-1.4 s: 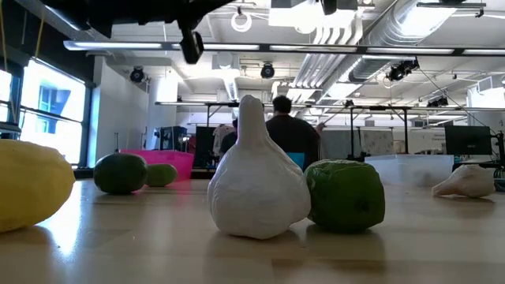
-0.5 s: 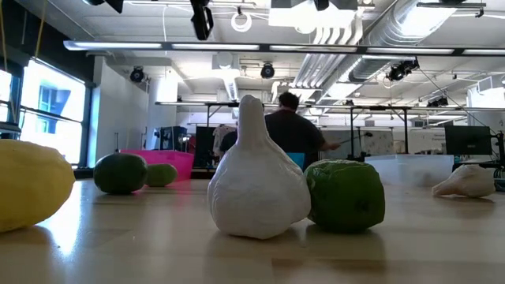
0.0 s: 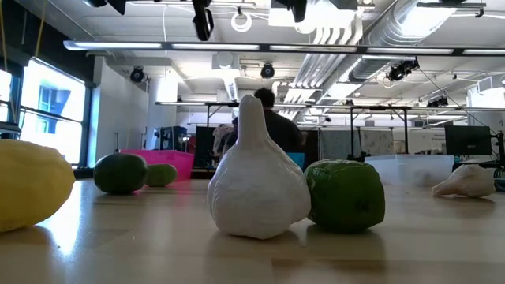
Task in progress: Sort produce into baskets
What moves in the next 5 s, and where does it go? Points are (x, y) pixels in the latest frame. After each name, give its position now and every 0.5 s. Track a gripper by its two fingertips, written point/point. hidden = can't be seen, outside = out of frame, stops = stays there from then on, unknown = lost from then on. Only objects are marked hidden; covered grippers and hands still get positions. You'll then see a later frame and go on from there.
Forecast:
small beige garlic bulb: hidden hidden hidden hidden (367, 129) (402, 153) (406, 155) (407, 162) (407, 170) (407, 174) (407, 174)
robot's left gripper: outside outside outside (247, 11)/outside (246, 24)/(246, 23) (244, 39)/(244, 39) (240, 50)/(240, 50) (239, 50)/(239, 50) (237, 53)/(237, 53) (221, 55)/(221, 55) (217, 66)/(217, 66)
robot's right gripper: outside outside outside (253, 13)/(257, 24) (359, 124)/(367, 125) (392, 155)/(401, 155) (402, 154)/(412, 155) (408, 161)/(419, 162) (404, 166)/(422, 166) (376, 135)/(389, 135) (335, 102)/(337, 103)

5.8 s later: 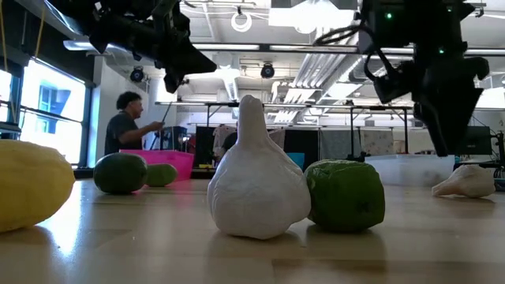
off-white garlic bulb: (467, 181) (467, 181) (461, 174) (369, 129) (385, 142) (400, 154) (407, 155) (411, 157) (412, 170) (415, 174) (416, 174)
robot's left gripper: (216, 68)/(216, 68) (216, 68)/(216, 68) (216, 68)/(216, 68) (216, 68)/(216, 68) (216, 66)/(216, 66) (216, 66)/(216, 66) (216, 66)/(216, 66) (214, 69)/(214, 69) (215, 70)/(215, 70) (214, 70)/(214, 70) (203, 87)/(203, 87)
robot's right gripper: (453, 155)/(445, 158) (482, 186)/(466, 183) (472, 174)/(465, 175) (375, 127)/(379, 129) (396, 145)/(404, 144) (399, 154)/(407, 153) (396, 153)/(405, 152) (411, 150)/(421, 150) (405, 161)/(415, 160) (400, 158)/(420, 155) (356, 126)/(358, 126)

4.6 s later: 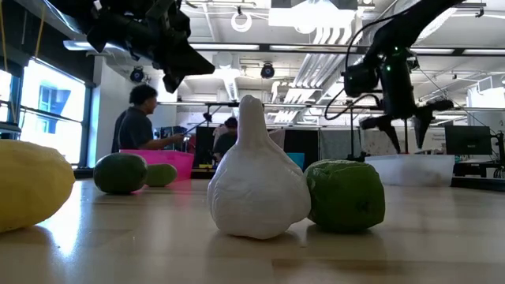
white long-stemmed garlic bulb: (258, 180) (258, 180) (258, 180) (258, 180) (258, 180) (258, 180) (258, 180) (259, 135) (260, 90) (333, 110) (393, 129)
robot's left gripper: (214, 70)/(214, 70) (203, 87)/(203, 87) (195, 91)/(195, 91) (183, 86)/(183, 86) (178, 82)/(178, 82) (178, 83)/(178, 83) (172, 90)/(172, 90) (171, 91)/(171, 91) (171, 91)/(171, 91) (181, 86)/(181, 86) (190, 89)/(190, 89)
robot's right gripper: (402, 151)/(420, 147) (338, 127)/(338, 127) (296, 99)/(296, 99) (292, 26)/(292, 28) (270, 39)/(272, 73) (236, 98)/(242, 113) (242, 133)/(243, 139) (234, 126)/(233, 126) (251, 76)/(251, 76) (321, 120)/(321, 120) (398, 122)/(398, 122)

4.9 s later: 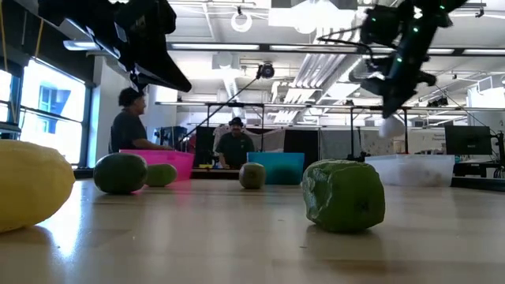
white long-stemmed garlic bulb: (391, 126) (397, 142) (403, 157) (405, 167) (404, 171) stops
robot's left gripper: (190, 89)/(190, 89) (192, 94)/(192, 94) (196, 101)/(196, 101) (195, 103)/(195, 103) (181, 107)/(182, 106) (119, 107)/(119, 107) (46, 117)/(52, 110) (3, 141)/(15, 137) (21, 157)/(33, 153) (11, 174)/(16, 176) (11, 166)/(14, 165)
robot's right gripper: (387, 117)/(387, 117) (397, 128)/(397, 128) (402, 145)/(402, 145) (403, 157)/(409, 157) (393, 149)/(403, 148) (351, 113)/(351, 113) (344, 112)/(344, 112) stops

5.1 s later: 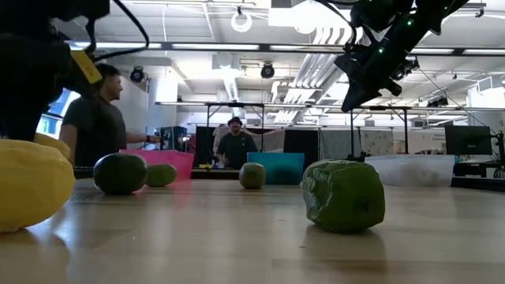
yellow lemon: (39, 155) (125, 99) (223, 88) (242, 106) (261, 125) (281, 144) (282, 168) (282, 173) stops
robot's left gripper: (15, 157)/(19, 154) (117, 107)/(126, 99) (218, 94)/(225, 87) (269, 109)/(277, 103) (281, 141)/(290, 137) (278, 149)/(287, 145) (271, 154)/(285, 148) (269, 149)/(277, 146) (280, 123)/(280, 123) (260, 112)/(261, 112) (224, 108)/(224, 108)
robot's right gripper: (343, 111)/(343, 111) (338, 106)/(338, 106) (338, 106)/(338, 106) (338, 106)/(338, 106) (338, 106)/(338, 106) (338, 107)/(338, 107) (338, 107)/(338, 107) (338, 107)/(338, 107) (337, 105)/(337, 105) stops

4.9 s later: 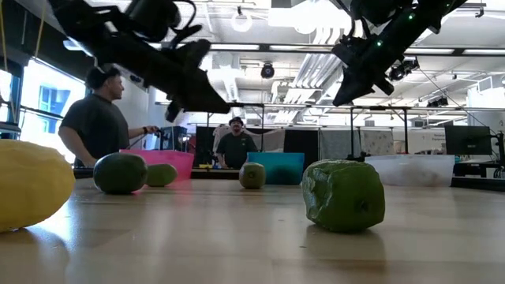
large yellow lemon: (17, 185) (17, 185) (17, 185) (17, 185) (17, 185) (17, 185) (29, 184) (39, 183) (46, 182) (54, 181) (56, 181)
robot's left gripper: (230, 111)/(230, 111) (197, 88)/(197, 88) (171, 83)/(171, 83) (141, 65)/(141, 65) (103, 61)/(103, 61) outside outside outside/(0, 169) outside/(21, 212) outside/(7, 217) outside
robot's right gripper: (335, 105)/(335, 105) (322, 89)/(325, 93) (303, 74)/(309, 90) (302, 81)/(308, 94) (316, 102)/(316, 102) (320, 110)/(319, 111) (323, 113)/(322, 114) stops

